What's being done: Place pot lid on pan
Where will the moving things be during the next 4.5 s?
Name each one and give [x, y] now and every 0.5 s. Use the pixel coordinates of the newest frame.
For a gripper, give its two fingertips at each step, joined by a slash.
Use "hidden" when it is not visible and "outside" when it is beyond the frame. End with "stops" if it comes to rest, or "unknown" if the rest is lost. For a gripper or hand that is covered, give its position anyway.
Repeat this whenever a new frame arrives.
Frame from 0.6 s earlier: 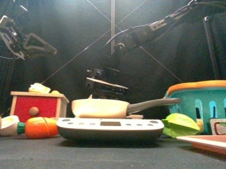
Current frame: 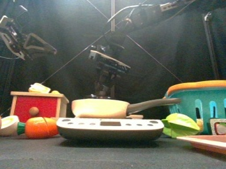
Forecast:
glass pot lid: [101, 100] [100, 96] [99, 91] [99, 90] [102, 93] [102, 95] [102, 96] [101, 97] [100, 97] [99, 97]
right gripper: [98, 94]/[106, 95] [97, 89]/[105, 90] [95, 84]/[105, 84] [96, 82]/[106, 82] [98, 84]/[108, 85] [98, 87]/[109, 87] [98, 89]/[108, 90] [97, 91]/[108, 91] [96, 92]/[108, 93] [92, 92]/[111, 93]

